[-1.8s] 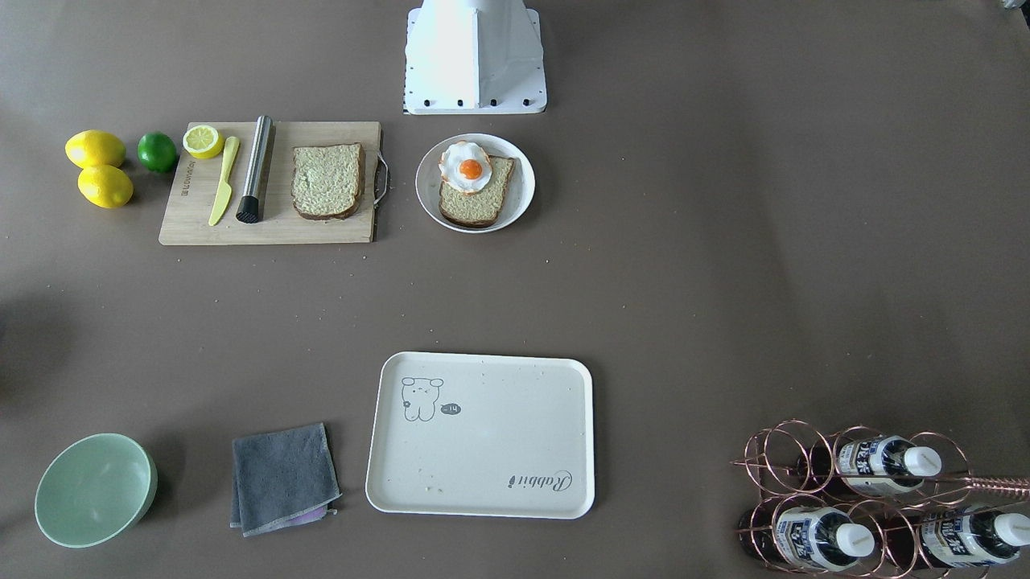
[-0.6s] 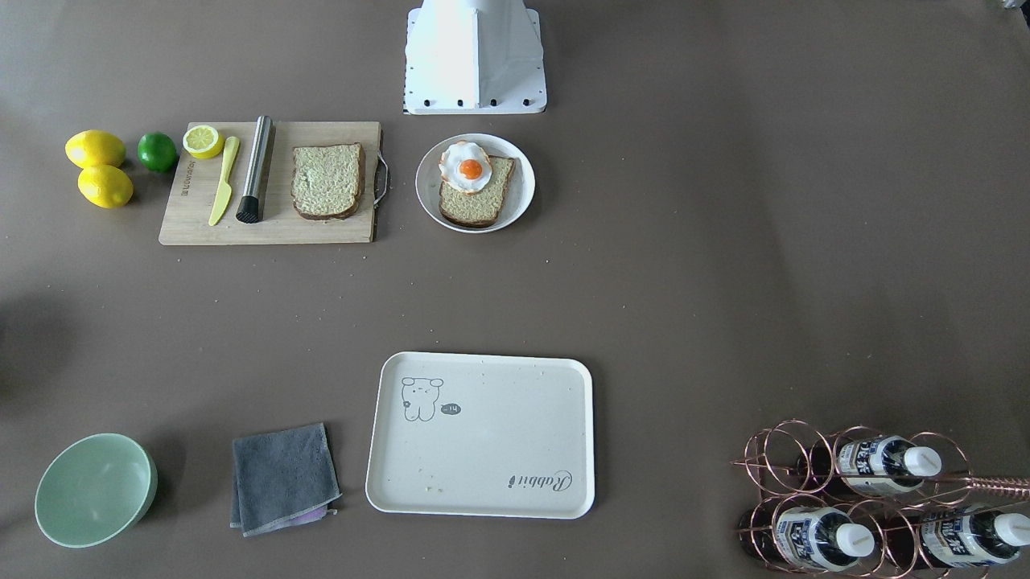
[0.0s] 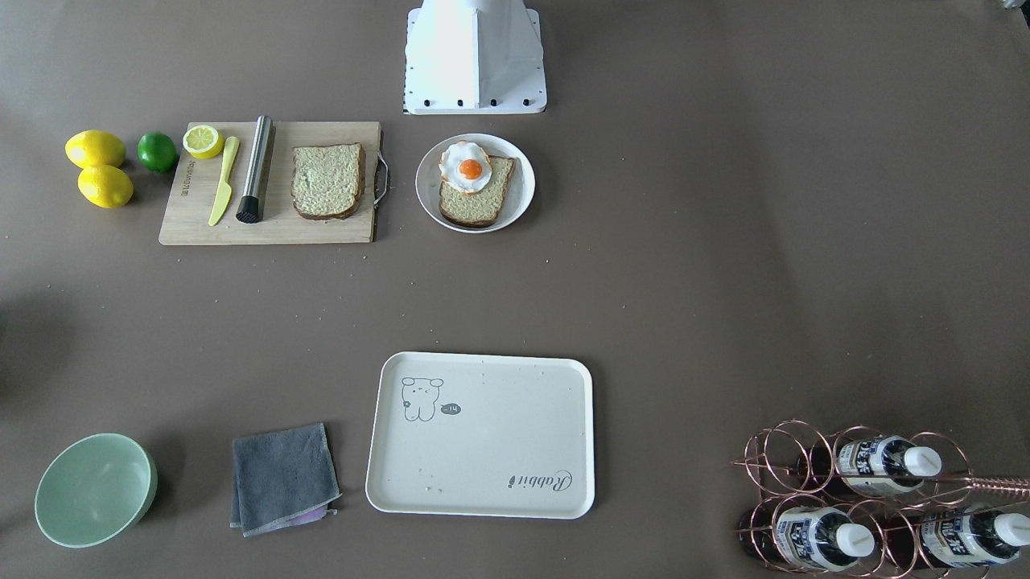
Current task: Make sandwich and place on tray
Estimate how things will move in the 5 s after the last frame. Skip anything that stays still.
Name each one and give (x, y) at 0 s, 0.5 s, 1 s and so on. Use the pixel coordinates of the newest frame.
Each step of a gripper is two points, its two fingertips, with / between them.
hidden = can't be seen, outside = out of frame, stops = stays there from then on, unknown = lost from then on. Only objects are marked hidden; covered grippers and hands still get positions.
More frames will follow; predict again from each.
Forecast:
robot's left gripper: outside outside outside outside outside outside (956, 259)/(894, 229) (788, 254)/(734, 236) (669, 235)/(619, 222) (596, 211)/(546, 199) (579, 204)/(529, 191)
robot's right gripper: outside outside outside outside outside outside outside outside (137, 182)/(81, 187) (256, 164)/(205, 170) (296, 148)/(255, 155)

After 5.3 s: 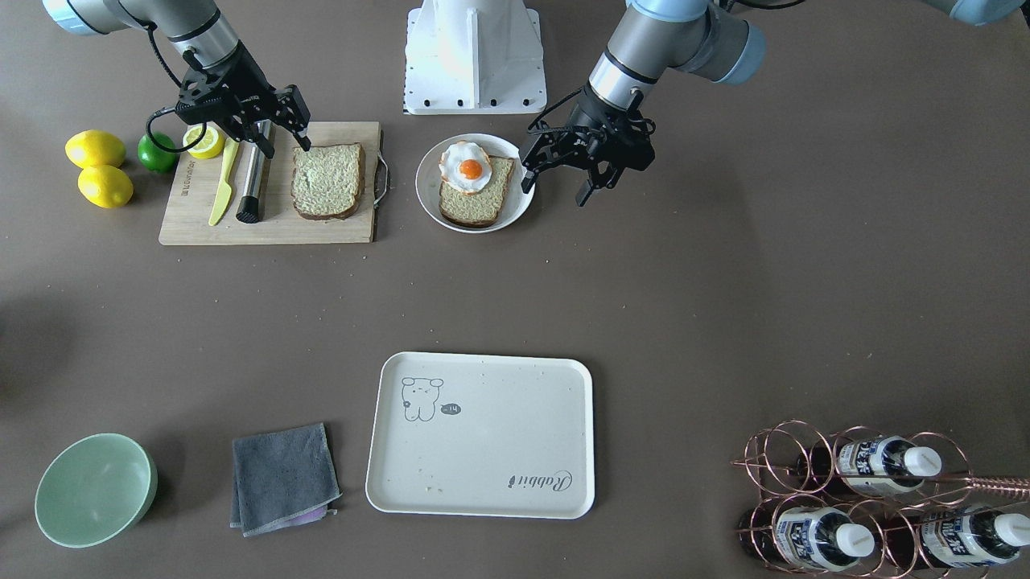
plain bread slice: (327, 180) (327, 180) (327, 180) (329, 178) (333, 171) (374, 165) (423, 159) (464, 156) (468, 164) (473, 171) (475, 176)
robot's right gripper: (308, 150)/(275, 158) (312, 157)/(283, 164) (315, 155)/(290, 161) (309, 156)/(306, 156) (306, 140)/(303, 141) (335, 114)/(333, 115) (402, 111)/(400, 111) (448, 116)/(445, 117) (461, 120)/(459, 121) (458, 132)/(456, 133) (458, 137)/(455, 138)

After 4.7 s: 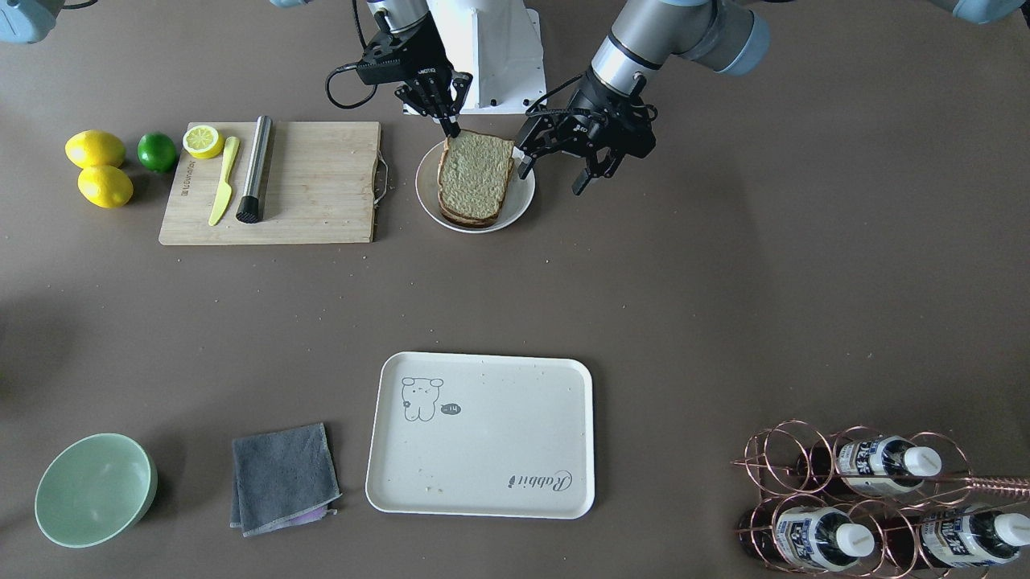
plain bread slice: (475, 175) (475, 176) (475, 177) (475, 177) (475, 177) (475, 177) (475, 177) (475, 177) (475, 177) (472, 186) (469, 196)
round white plate: (475, 183) (475, 183) (475, 183) (475, 183) (475, 183) (475, 183) (475, 183) (475, 183) (475, 183) (472, 194) (469, 205)
brown-crusted bread slice: (476, 190) (476, 190) (476, 190) (476, 190) (476, 190) (476, 190) (476, 190) (476, 190) (476, 190) (473, 200) (469, 210)
robot's left gripper: (575, 193)/(524, 177) (575, 193)/(524, 177) (574, 193)/(524, 177) (569, 188)/(520, 173) (567, 186)/(519, 174) (567, 187)/(519, 176) (556, 184)/(519, 175) (544, 185)/(525, 180) (543, 189)/(528, 186) (532, 187)/(531, 187) (531, 207)/(530, 207)
robot's right gripper: (458, 136)/(455, 136) (457, 137)/(454, 137) (457, 144)/(431, 146) (402, 190)/(348, 190) (262, 231)/(196, 235) (63, 222)/outside outside outside stops

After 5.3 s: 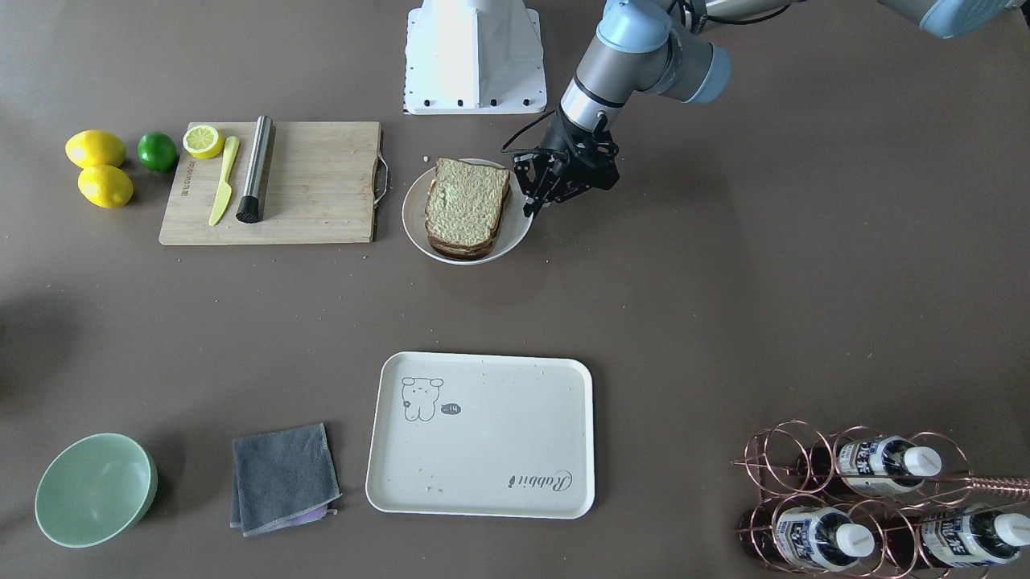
plain bread slice: (467, 203) (468, 277) (469, 351) (471, 404) (476, 416) (481, 429) stops
round white plate: (467, 212) (470, 284) (473, 356) (476, 407) (479, 419) (482, 430) stops
brown-crusted bread slice: (467, 217) (469, 290) (472, 363) (473, 412) hidden hidden hidden hidden hidden hidden hidden
robot's left gripper: (532, 248)/(530, 248) (535, 323)/(534, 323) (540, 389)/(538, 389) (555, 422)/(553, 422) (564, 419)/(531, 418) (599, 366)/(539, 358) (699, 291)/(639, 278) (916, 239)/(850, 223) outside/(1016, 181) outside outside

